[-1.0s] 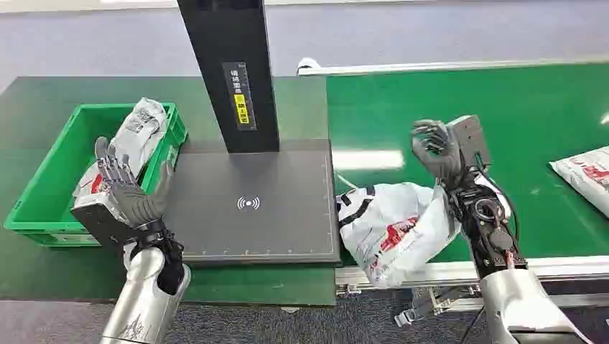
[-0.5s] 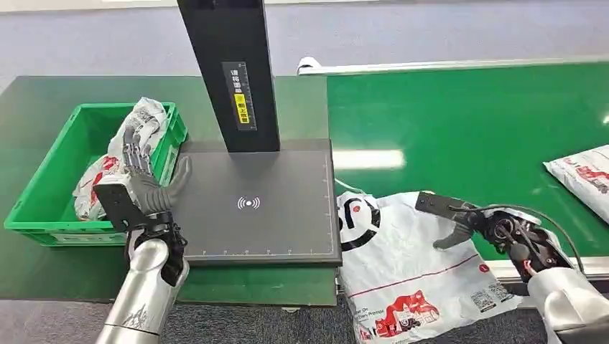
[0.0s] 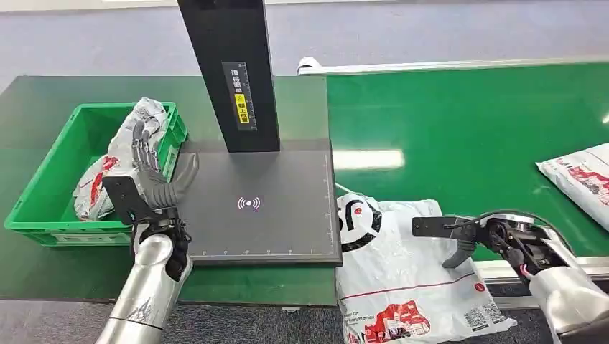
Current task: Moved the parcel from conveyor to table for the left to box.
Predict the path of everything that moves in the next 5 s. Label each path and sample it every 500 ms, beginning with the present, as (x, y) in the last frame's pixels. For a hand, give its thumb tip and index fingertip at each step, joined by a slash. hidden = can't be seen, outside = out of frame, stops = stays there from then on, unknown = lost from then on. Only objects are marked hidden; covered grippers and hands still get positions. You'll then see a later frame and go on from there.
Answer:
large white parcel with black logo: (411, 276) (407, 277) (410, 274) (412, 270) (403, 211) (427, 159) (403, 133) (345, 143) (304, 183) (281, 209) (288, 202)
small white parcel with red print: (596, 189) (590, 191) (584, 193) (579, 195) (575, 198) (569, 200) (562, 201) (553, 202) (546, 203) (538, 203) (531, 204)
left robot hand: (194, 154)/(140, 123) (198, 156)/(146, 124) (191, 160)/(138, 130) (184, 165)/(131, 137) (153, 171)/(81, 151) (137, 172)/(58, 156) (127, 168)/(44, 153) (125, 162)/(39, 148) (130, 158)/(44, 143) (141, 155)/(56, 140) (157, 156)/(80, 135)
right robot hand: (444, 265)/(442, 232) (439, 258)/(437, 224) (440, 246)/(434, 216) (441, 235)/(432, 207) (454, 172)/(450, 153) (509, 150)/(512, 133) (486, 110)/(485, 94) (402, 108)/(398, 94) (337, 132)/(329, 117) (303, 142)/(296, 129) (310, 133)/(311, 118)

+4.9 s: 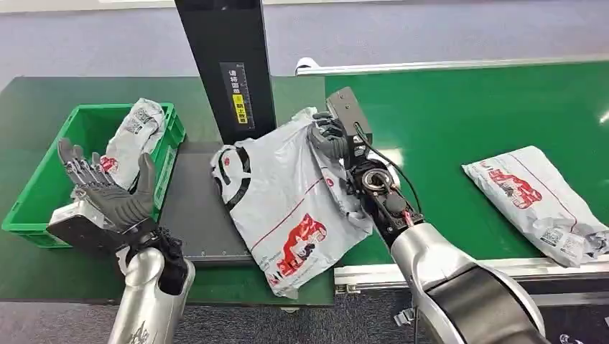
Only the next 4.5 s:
large white parcel with black logo: (290, 200) (282, 207) (280, 211) (274, 206) (273, 202) (253, 173) (137, 147) (78, 165) (81, 171) (82, 173)
small white parcel with red print: (533, 203) (526, 204) (519, 204) (510, 205) (503, 205) (495, 206) (487, 206) (478, 206) (471, 207) (463, 207)
left robot hand: (146, 154)/(64, 140) (189, 160)/(125, 121) (263, 199)/(227, 147) (279, 218)/(265, 175) (268, 211)/(253, 185) (232, 186)/(212, 166) (123, 156)/(98, 144) (64, 169)/(40, 161) (82, 175)/(42, 144) (9, 170)/(3, 178)
right robot hand: (313, 130)/(313, 116) (300, 142)/(306, 122) (315, 132)/(335, 100) (328, 148)/(354, 104) (338, 181)/(355, 136) (339, 191)/(360, 150) (339, 195)/(364, 157) (341, 201)/(368, 163) (349, 203)/(377, 164) (362, 186)/(392, 147)

